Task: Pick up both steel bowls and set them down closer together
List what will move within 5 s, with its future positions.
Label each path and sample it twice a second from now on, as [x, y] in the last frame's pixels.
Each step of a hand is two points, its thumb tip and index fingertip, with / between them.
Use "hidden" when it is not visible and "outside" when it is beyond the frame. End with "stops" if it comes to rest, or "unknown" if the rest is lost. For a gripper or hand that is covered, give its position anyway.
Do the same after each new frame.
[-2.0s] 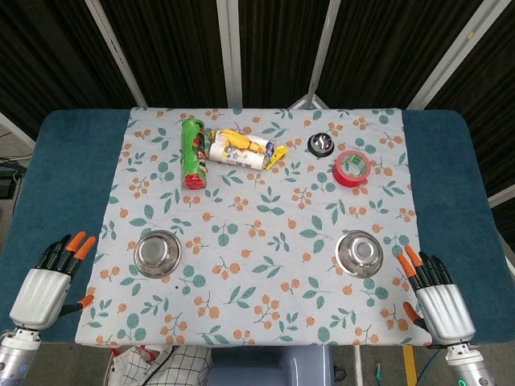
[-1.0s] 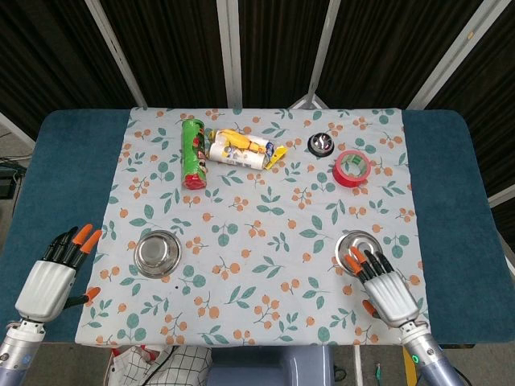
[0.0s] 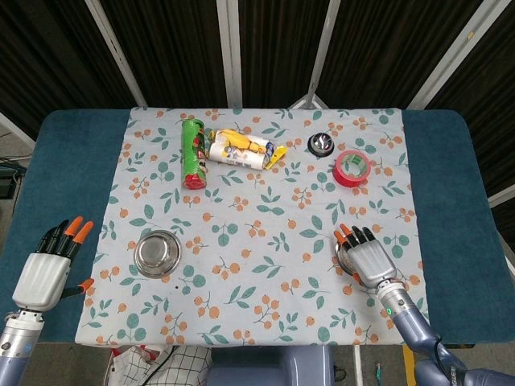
steel bowl: [158, 254] [158, 254] [158, 254] [158, 254] [158, 254] [158, 254] [158, 254] [158, 254] [158, 253] [159, 252] [163, 232]
left robot hand: [93, 280]/[92, 222] [95, 278]/[96, 221] [98, 278]/[99, 221] [101, 279]/[102, 222] [113, 278]/[119, 222] [134, 273]/[150, 220] [146, 273]/[161, 222] [149, 272]/[164, 223] [147, 271]/[164, 227] [147, 269]/[164, 227] [150, 253]/[165, 208]
right robot hand: [355, 274]/[335, 232] [361, 274]/[342, 232] [363, 275]/[345, 232] [361, 276]/[344, 234] [362, 277]/[345, 236] [362, 278]/[346, 237] [366, 277]/[350, 236] [367, 278]/[352, 236] [368, 279]/[352, 238] [367, 279]/[352, 238] [360, 271]/[344, 227]

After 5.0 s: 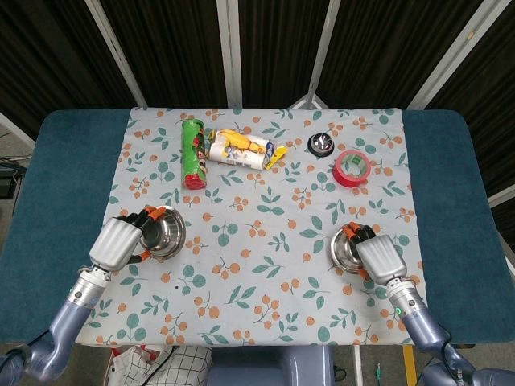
steel bowl: [163, 232] [165, 229] [184, 236] [210, 243] [218, 246] [224, 248] [223, 248] [227, 251] [231, 255] [220, 255] [205, 248]
steel bowl: [352, 250] [319, 249] [291, 244] [263, 244] [250, 253] [245, 252] [253, 248] [248, 256] [248, 256] [269, 242] [301, 238]
left robot hand: [150, 253]/[165, 208] [150, 250]/[167, 204] [169, 256]/[188, 212] [192, 262]/[215, 220] [201, 264]/[224, 223] [207, 263]/[232, 224] [205, 264]/[231, 225] [207, 265]/[235, 226] [207, 267]/[238, 230] [200, 267]/[230, 230] [186, 262]/[215, 224]
right robot hand: [360, 271]/[344, 227] [323, 271]/[315, 222] [292, 263]/[289, 217] [263, 260]/[260, 220] [251, 269]/[246, 228] [249, 269]/[246, 228] [257, 264]/[255, 226] [251, 272]/[251, 233] [251, 275]/[251, 235] [273, 260]/[273, 217] [306, 258]/[300, 214]

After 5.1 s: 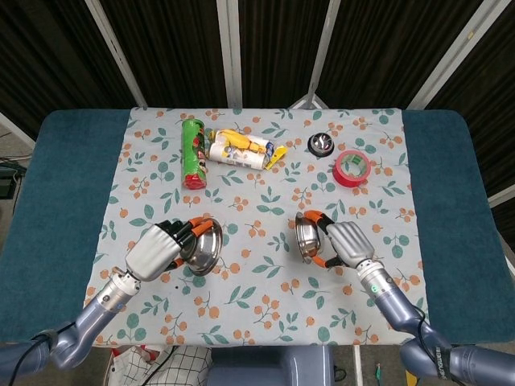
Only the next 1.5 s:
steel bowl: [202, 246] [193, 252] [180, 252] [182, 253]
steel bowl: [307, 237] [307, 261] [298, 262] [286, 264]
left robot hand: [183, 261]/[212, 223] [176, 265]/[204, 228] [165, 265]/[192, 229] [177, 274]/[194, 224]
right robot hand: [313, 258]/[305, 214] [315, 280]/[295, 244] [306, 282]/[285, 248] [303, 288]/[282, 245]

